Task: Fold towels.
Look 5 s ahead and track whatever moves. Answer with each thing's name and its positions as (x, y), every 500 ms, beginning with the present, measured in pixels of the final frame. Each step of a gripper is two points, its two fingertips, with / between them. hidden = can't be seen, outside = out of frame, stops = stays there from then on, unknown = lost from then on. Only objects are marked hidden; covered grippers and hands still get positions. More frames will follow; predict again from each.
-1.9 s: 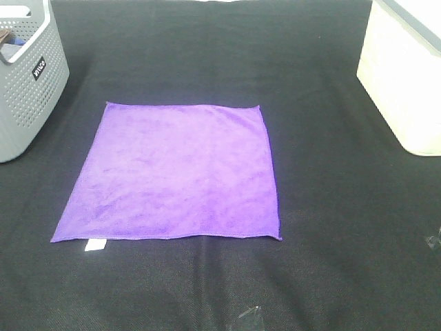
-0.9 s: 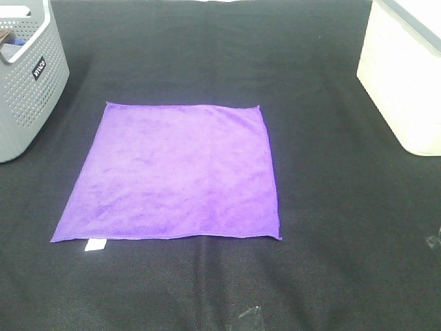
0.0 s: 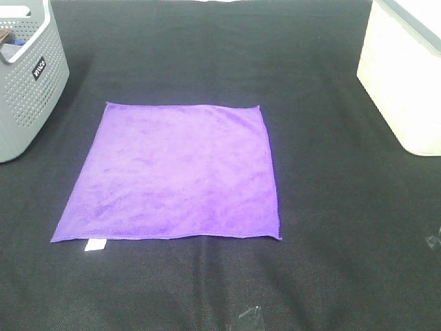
left gripper: outside outside outside outside outside outside (29, 162)/(19, 172) (42, 168)/(41, 182) (72, 200)/(33, 216) (76, 205)/(33, 221) (79, 206)/(37, 221)
right gripper: outside outside outside outside (377, 175)/(413, 200) (344, 132)/(381, 172) (332, 122)/(371, 164) (323, 155)/(360, 191) (296, 187)/(336, 213) (283, 190)/(322, 216) (273, 189)/(306, 216)

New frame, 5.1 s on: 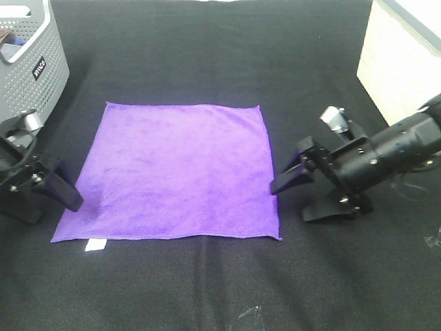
purple towel: (177, 173) (177, 173) (183, 175) (183, 172) (182, 155) (185, 137) (187, 132) (187, 135) stops
left gripper: (79, 206)/(37, 221) (118, 214)/(81, 222) (113, 225)/(97, 227) (98, 214)/(91, 214) (109, 163)/(101, 163) (127, 120)/(120, 122) (135, 110)/(128, 112) (136, 100)/(105, 104) (131, 111)/(90, 114) (126, 118)/(86, 122) (123, 124)/(87, 131)
right gripper: (271, 189)/(304, 217) (233, 206)/(266, 219) (255, 225)/(268, 227) (266, 207)/(273, 207) (255, 145)/(262, 144) (257, 113)/(263, 112) (258, 112)/(265, 111) (253, 110)/(280, 113) (256, 102)/(294, 108) (258, 97)/(298, 103) (258, 97)/(298, 103)

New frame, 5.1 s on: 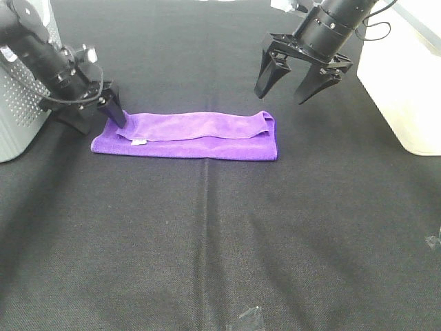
purple towel: (187, 137) (187, 137) (194, 137) (200, 136) (204, 135) (224, 136) (235, 136) (242, 136) stops
left gripper: (123, 126)/(87, 132) (124, 127)/(91, 134) (135, 133)/(115, 137) (145, 138)/(139, 138) (158, 128)/(152, 129) (203, 130)/(198, 131) (237, 122)/(228, 124) (272, 103)/(244, 104) (207, 66)/(169, 63) outside outside
right gripper: (258, 97)/(298, 103) (258, 97)/(298, 103) (258, 97)/(298, 103) (258, 97)/(298, 103) (265, 86)/(306, 91) (284, 46)/(329, 48) (293, 17)/(339, 20) outside outside outside outside

